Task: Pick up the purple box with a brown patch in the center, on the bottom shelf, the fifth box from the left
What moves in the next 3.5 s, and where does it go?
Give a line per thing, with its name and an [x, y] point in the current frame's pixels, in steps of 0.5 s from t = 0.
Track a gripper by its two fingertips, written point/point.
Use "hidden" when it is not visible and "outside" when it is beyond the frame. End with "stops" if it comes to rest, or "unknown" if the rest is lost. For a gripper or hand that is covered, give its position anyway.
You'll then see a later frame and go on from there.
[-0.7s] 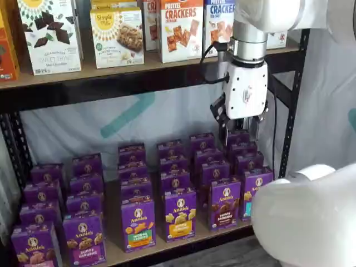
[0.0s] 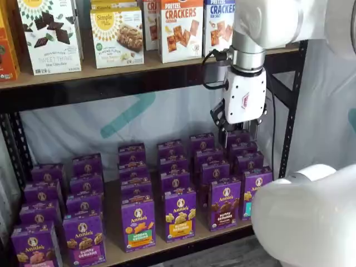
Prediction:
white two-finger gripper: [225, 148]/[255, 141] [226, 160]/[254, 153] [227, 174]/[253, 167] [228, 190]/[253, 183] [225, 197]/[250, 191] [219, 201]/[244, 195] stops

